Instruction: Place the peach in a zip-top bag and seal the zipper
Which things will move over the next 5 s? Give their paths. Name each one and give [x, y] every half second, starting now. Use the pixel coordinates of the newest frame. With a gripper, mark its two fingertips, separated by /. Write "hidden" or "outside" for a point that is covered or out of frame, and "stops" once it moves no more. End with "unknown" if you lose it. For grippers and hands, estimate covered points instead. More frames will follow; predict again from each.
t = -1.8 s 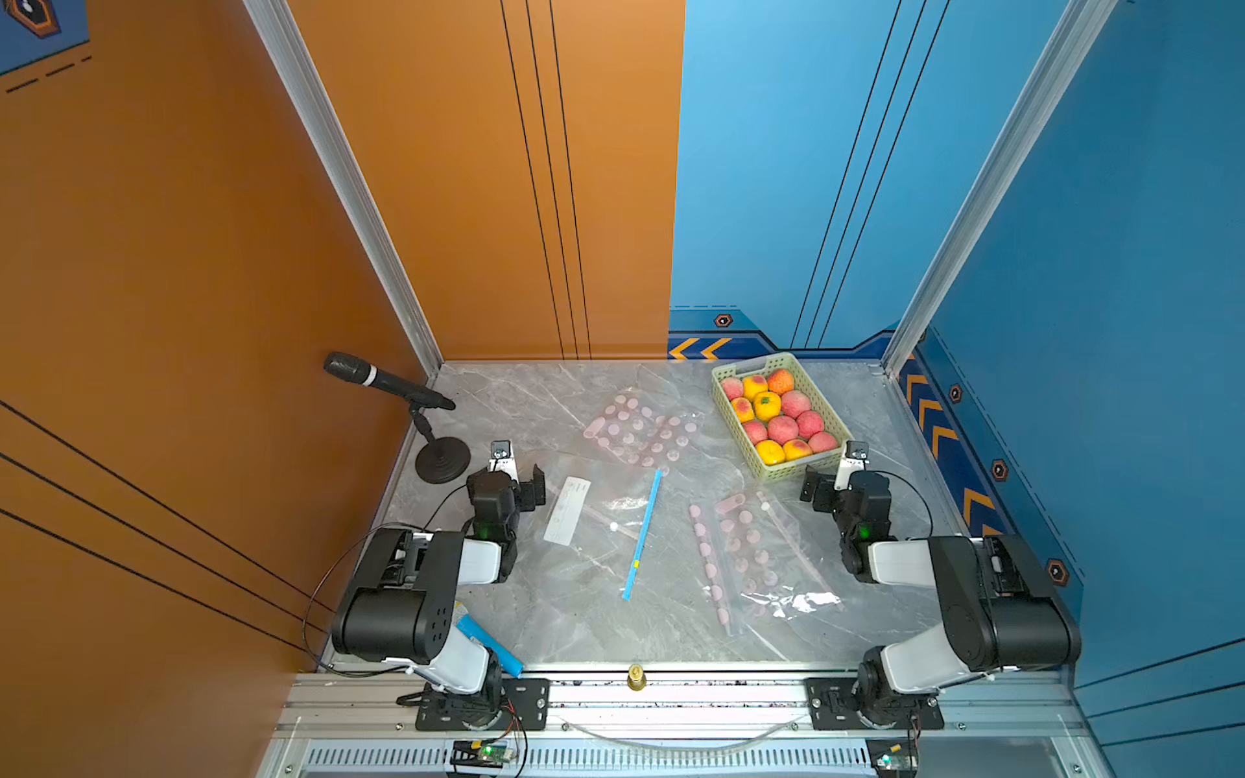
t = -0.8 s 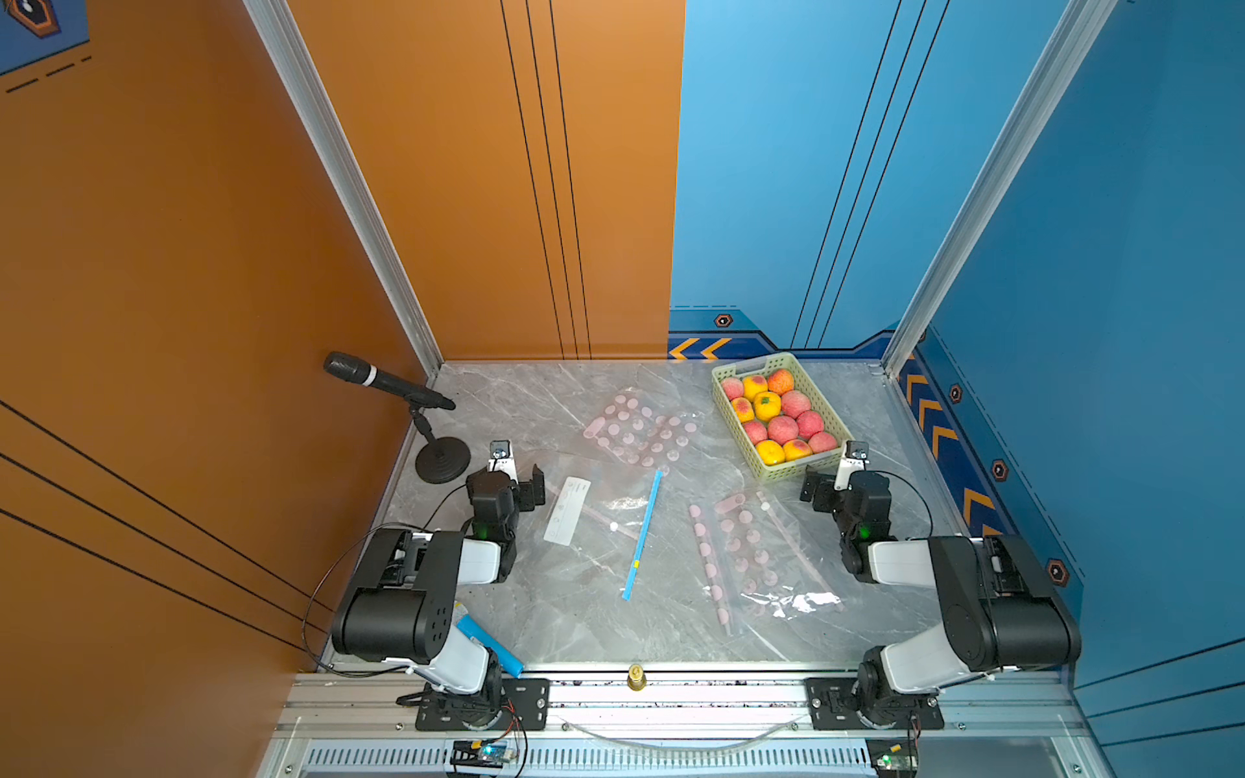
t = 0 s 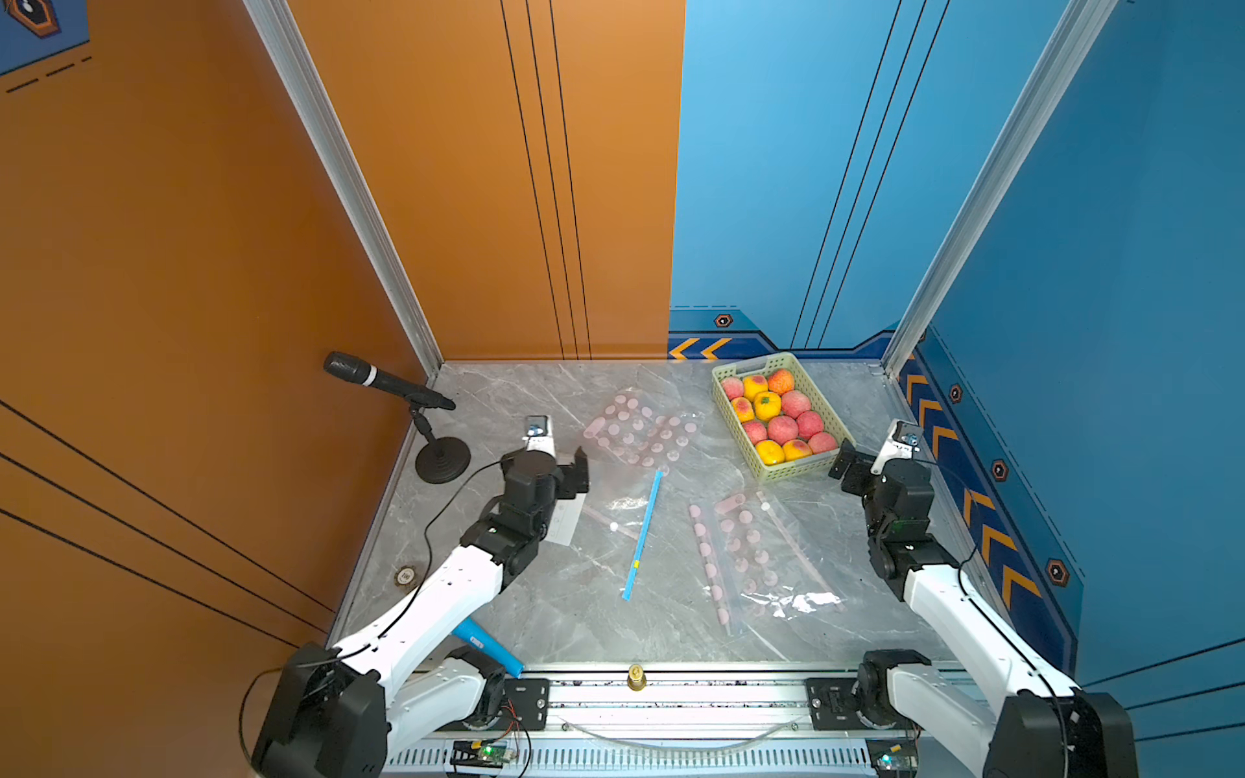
robot's left gripper: [529, 450]/[579, 450] [609, 505]/[654, 524] [622, 520]/[659, 540] [629, 524]/[648, 533] [643, 530]/[644, 530] [645, 502]/[646, 502] [654, 498]/[655, 498] stops
robot's right gripper: [845, 442]/[899, 457] [845, 448]/[899, 467] [837, 457]/[891, 476] [829, 454]/[882, 471] [812, 449]/[865, 464] [736, 467]/[773, 483] [668, 472]/[693, 481] [666, 472]/[686, 479] stops

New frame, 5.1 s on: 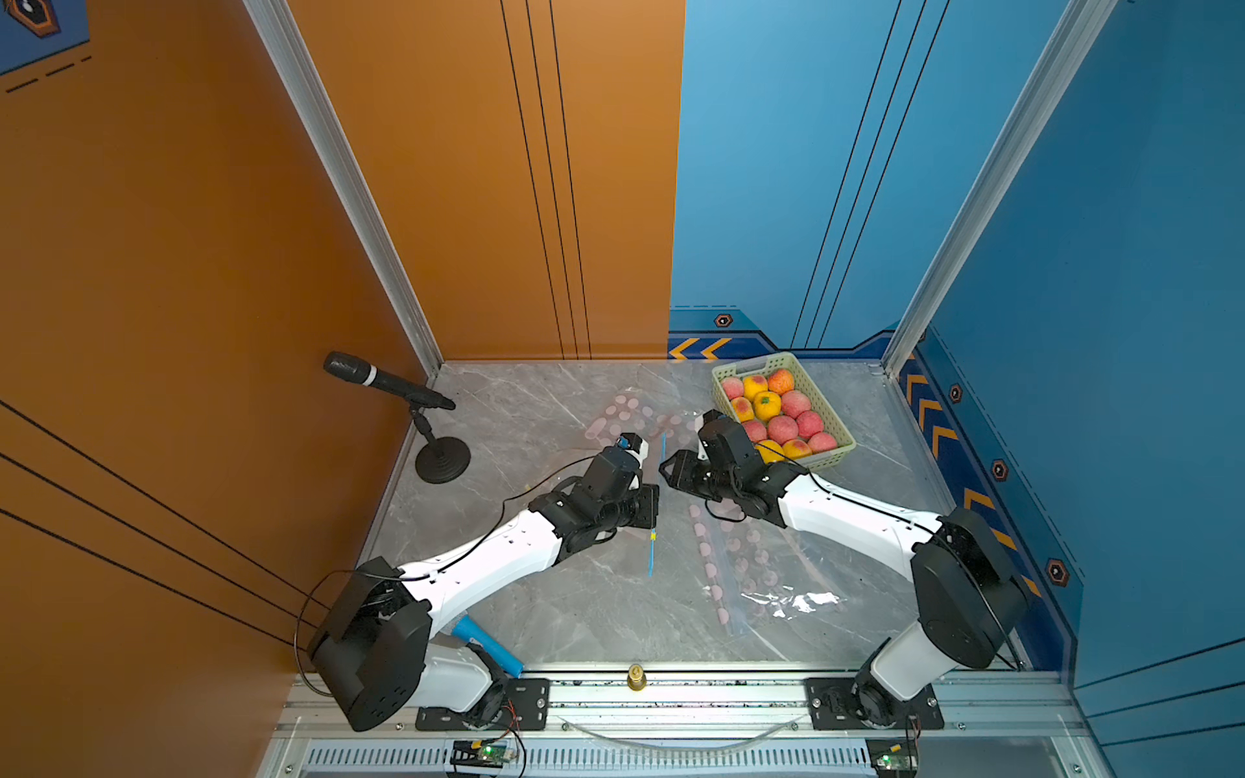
clear zip-top bag with blue zipper: [597, 502] [597, 502] [599, 502] [616, 490] [630, 483] [637, 481] [636, 484] [638, 484] [638, 485] [633, 486] [628, 487]
robot's left gripper: [656, 498]/[657, 498] [657, 498]/[658, 498] [656, 498]/[657, 498] [638, 483]/[672, 483] [634, 444]/[677, 440] [662, 433]/[701, 436] [657, 432]/[684, 436] [658, 436]/[677, 438] [663, 447]/[670, 448] [654, 439]/[655, 439] [651, 434]/[652, 434]
robot's right gripper: [661, 468]/[678, 474] [662, 473]/[674, 477] [658, 484]/[659, 484] [668, 461]/[669, 461] [680, 448]/[681, 448] [683, 443]/[684, 443] [679, 451]/[680, 451] [678, 453]/[678, 453] [678, 453]/[679, 453] [676, 467]/[693, 464] [665, 509]/[688, 502]

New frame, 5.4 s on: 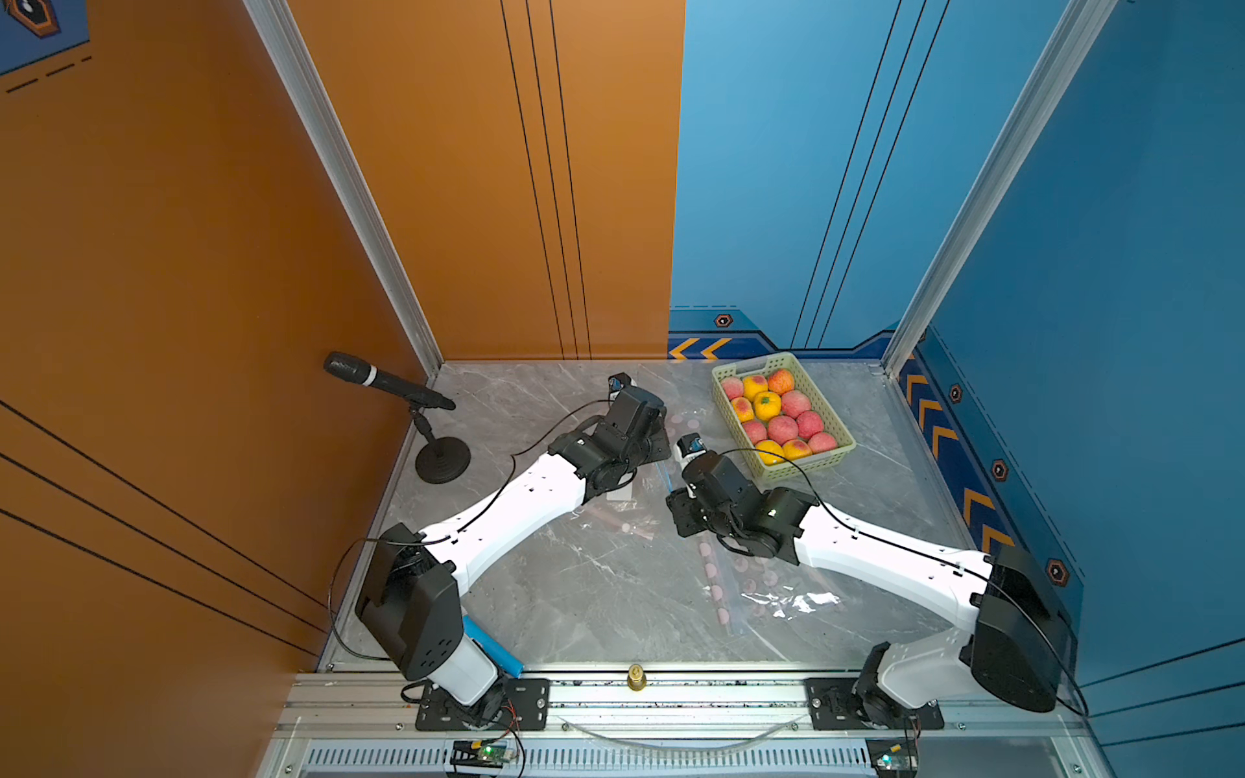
robot's left gripper: [654, 436]/[655, 435] [653, 435]/[654, 435] [641, 432]/[642, 432] [640, 432]/[641, 432] [641, 434]/[642, 434] [641, 437]/[641, 436] [630, 428]/[630, 428] [628, 421]/[628, 420] [654, 436]/[654, 436] [668, 443]/[669, 443] [669, 452]/[670, 451]
robot's right gripper: [668, 501]/[684, 496] [669, 501]/[672, 500] [665, 495]/[667, 494] [662, 498]/[663, 498] [666, 500]/[667, 500] [666, 505]/[667, 504] [672, 519]/[676, 518] [670, 513]/[702, 503] [684, 465]/[709, 466] [663, 471]/[689, 470] [680, 467]/[700, 468]

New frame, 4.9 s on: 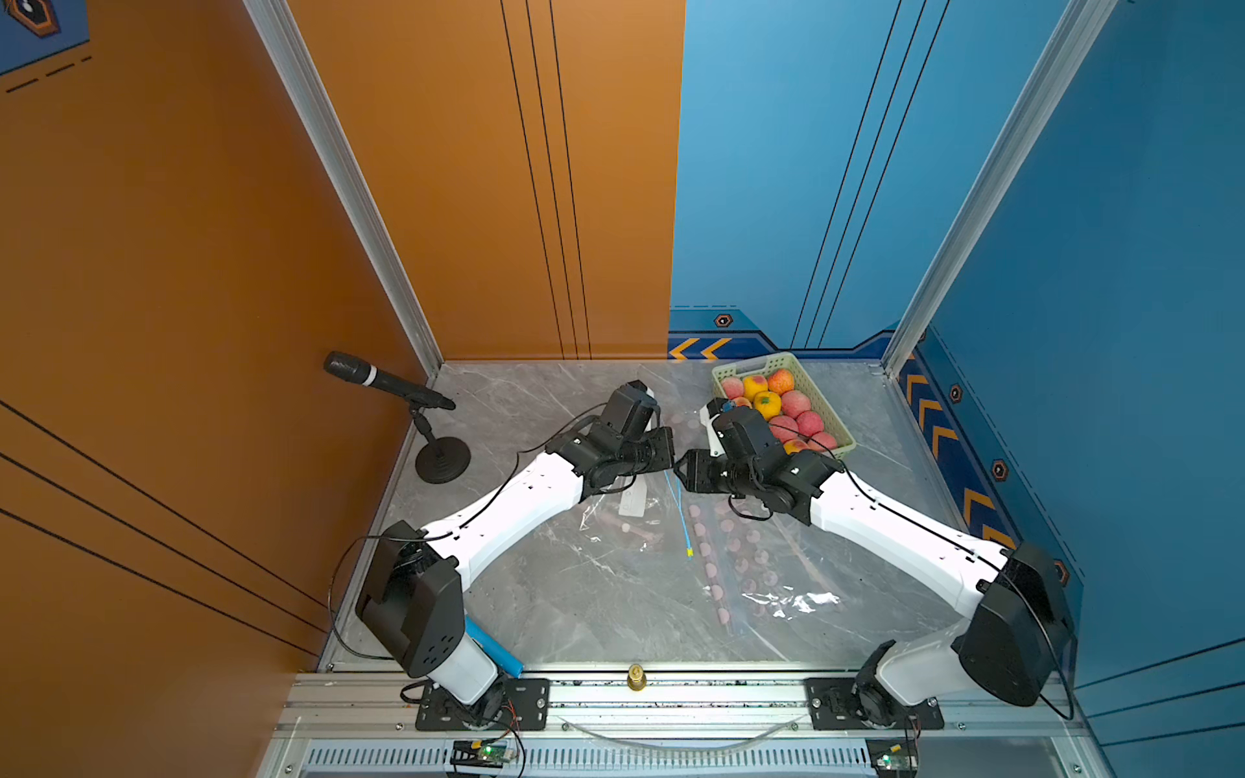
clear zip-top bag with blue zipper: [632, 500] [633, 500] [628, 488] [626, 492] [617, 504] [617, 505] [620, 479] [616, 473] [611, 475] [619, 473] [625, 471]
robot's left gripper: [671, 450]/[671, 450] [671, 452]/[671, 452] [649, 445]/[650, 445] [623, 463]/[624, 464] [634, 474]/[634, 474] [645, 461]/[646, 461] [649, 438]/[650, 438] [629, 438]/[630, 438] [635, 427]/[636, 427] [631, 415]/[632, 415] [637, 409]/[638, 410]
robot's right gripper: [675, 469]/[696, 469] [667, 483]/[686, 482] [679, 481]/[697, 482] [685, 485]/[707, 484] [663, 479]/[690, 477] [648, 491]/[679, 487] [656, 472]/[691, 468] [670, 469]/[710, 462] [689, 440]/[725, 438] [782, 424]/[811, 435] [771, 430]/[801, 436]

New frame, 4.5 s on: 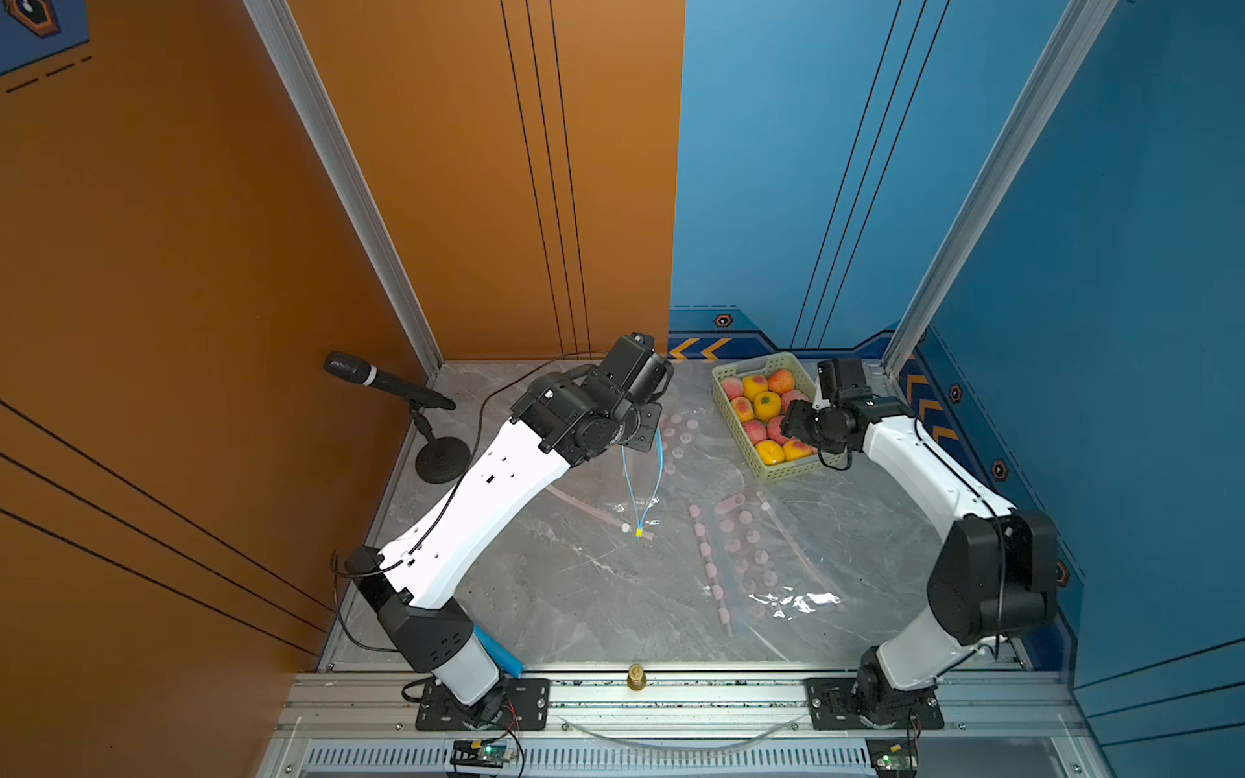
clear zip-top bag with blue zipper: [619, 473] [625, 471] [632, 470] [639, 468] [646, 466] [649, 463] [649, 459] [648, 455] [654, 453] [663, 452] [666, 451]
yellow peach: [770, 451] [770, 451] [770, 451] [773, 450] [779, 446] [768, 442] [734, 439] [700, 435] [687, 443] [687, 459] [684, 465]
robot's left gripper: [631, 415]/[632, 415] [637, 409]/[638, 410] [669, 419]/[670, 420] [664, 417]/[665, 417] [669, 412]/[670, 412] [673, 414]/[674, 414] [678, 407]/[679, 407] [678, 403]/[679, 403] [686, 401]/[687, 401] stops
robot's right gripper: [782, 424]/[811, 435] [771, 430]/[801, 436] [757, 452]/[787, 454] [755, 453]/[785, 454] [761, 453]/[783, 453] [775, 431]/[799, 432] [743, 425]/[764, 430] [687, 429]/[704, 433] [680, 435]/[697, 439] [685, 430]/[709, 436] [688, 437]/[718, 442]

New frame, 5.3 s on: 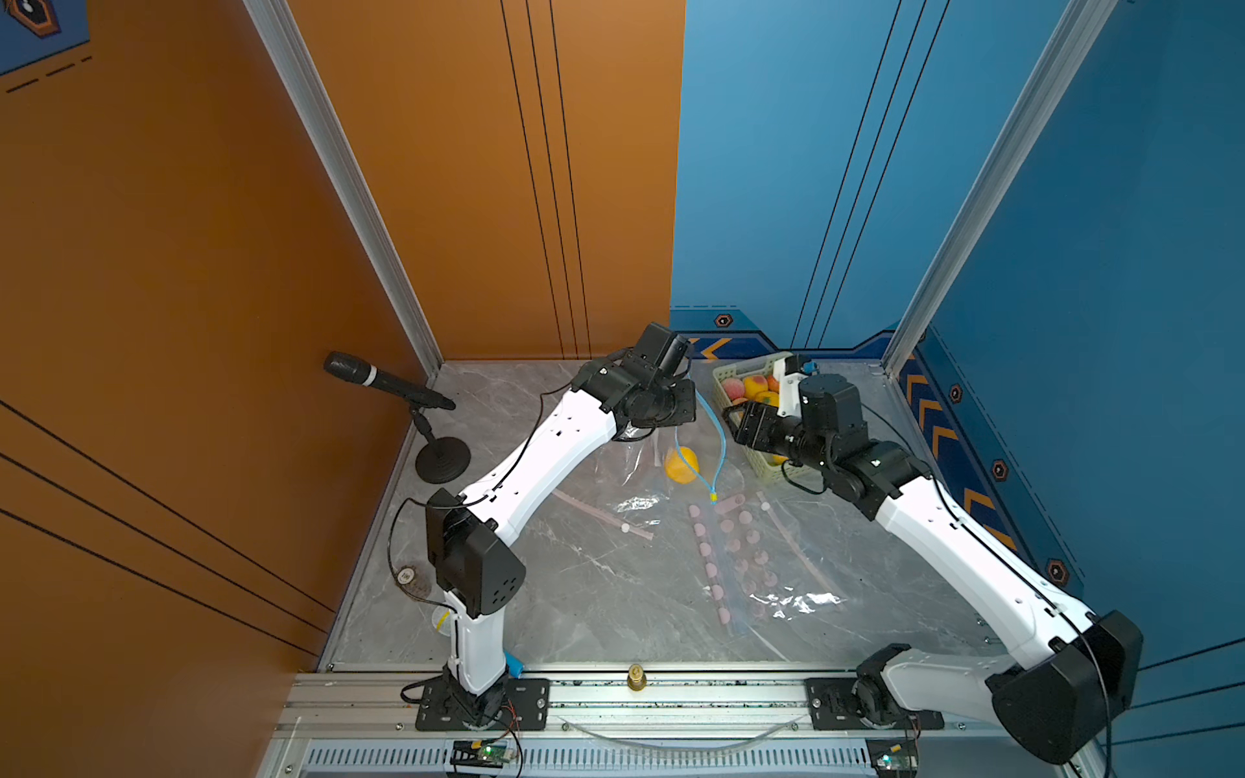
yellow peach: [681, 465] [675, 467] [673, 467] [673, 467] [672, 466] [671, 465] [670, 465] [669, 466] [668, 467] [670, 463] [656, 445]
pink peach: hidden [782, 428] [782, 428] [782, 428] [782, 415] [782, 402] [758, 407] [719, 424] [684, 439] [673, 445] hidden
robot's right gripper: [725, 413]/[753, 420] [782, 421]/[815, 432] [780, 422]/[816, 428] [773, 422]/[804, 427] [772, 425]/[800, 430] [774, 411]/[799, 415] [740, 410]/[765, 413] [684, 424]/[706, 424] [674, 434]/[697, 434] stops

